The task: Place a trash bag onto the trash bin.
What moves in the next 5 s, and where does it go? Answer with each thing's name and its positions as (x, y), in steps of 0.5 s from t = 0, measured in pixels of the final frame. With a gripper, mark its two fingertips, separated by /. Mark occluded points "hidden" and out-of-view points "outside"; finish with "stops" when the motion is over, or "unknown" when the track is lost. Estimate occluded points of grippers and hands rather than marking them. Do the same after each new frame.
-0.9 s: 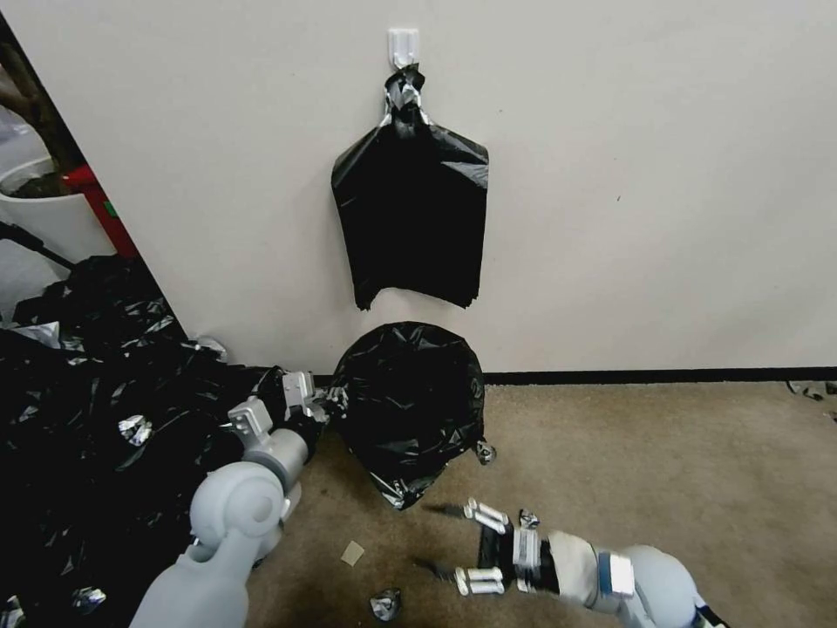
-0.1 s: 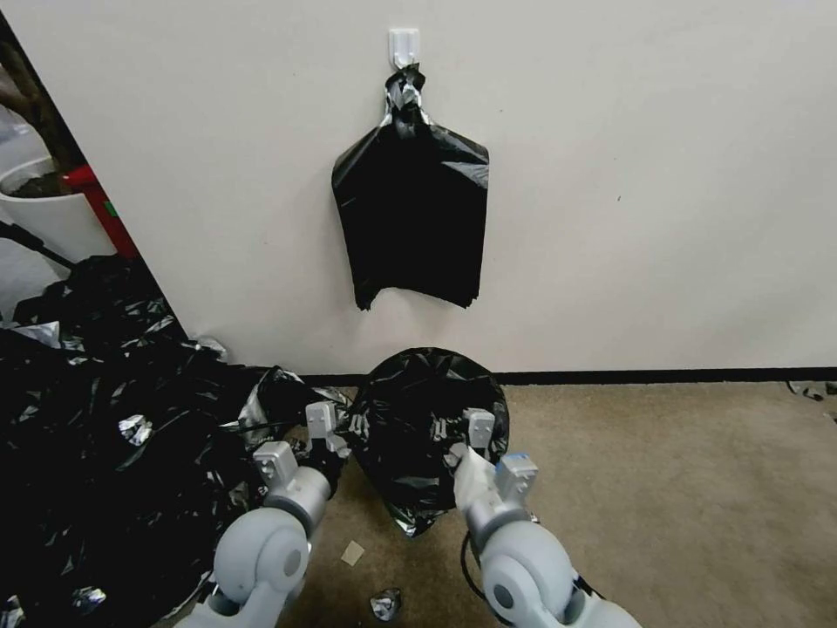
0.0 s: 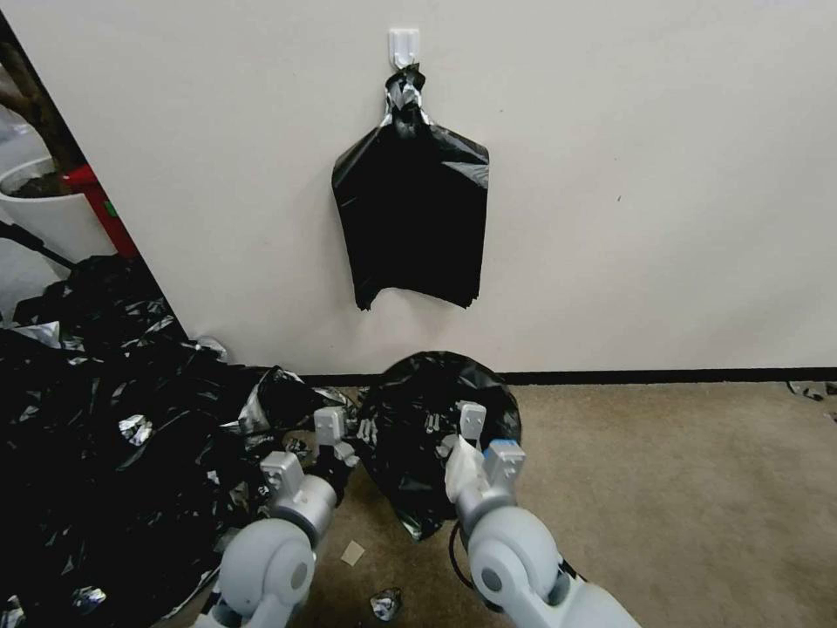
round trash bin: (438, 436) (452, 444) (464, 451) (471, 459) (478, 468) (485, 478) (456, 475) (439, 477) stops
black trash bag liner: (438, 437) (452, 444) (464, 451) (471, 459) (478, 468) (487, 479) (458, 476) (439, 480) stops
robot's left gripper: (375, 402)/(378, 402) (390, 405)/(393, 405) (402, 402)/(405, 403) (406, 404)/(410, 405) (417, 410)/(420, 411) (421, 415)/(424, 416) (400, 427)/(403, 427) (380, 459)/(385, 458) (340, 447)/(373, 442) (259, 317)/(315, 319) (259, 311)/(314, 315)
robot's right gripper: (426, 400)/(426, 400) (449, 433)/(449, 433) (452, 447)/(452, 447) (478, 443)/(477, 443) (430, 461)/(430, 461) (467, 451)/(467, 451) (439, 463)/(422, 466) (520, 381)/(464, 388) (565, 385)/(502, 379) (676, 402)/(599, 384) (686, 398)/(605, 382)

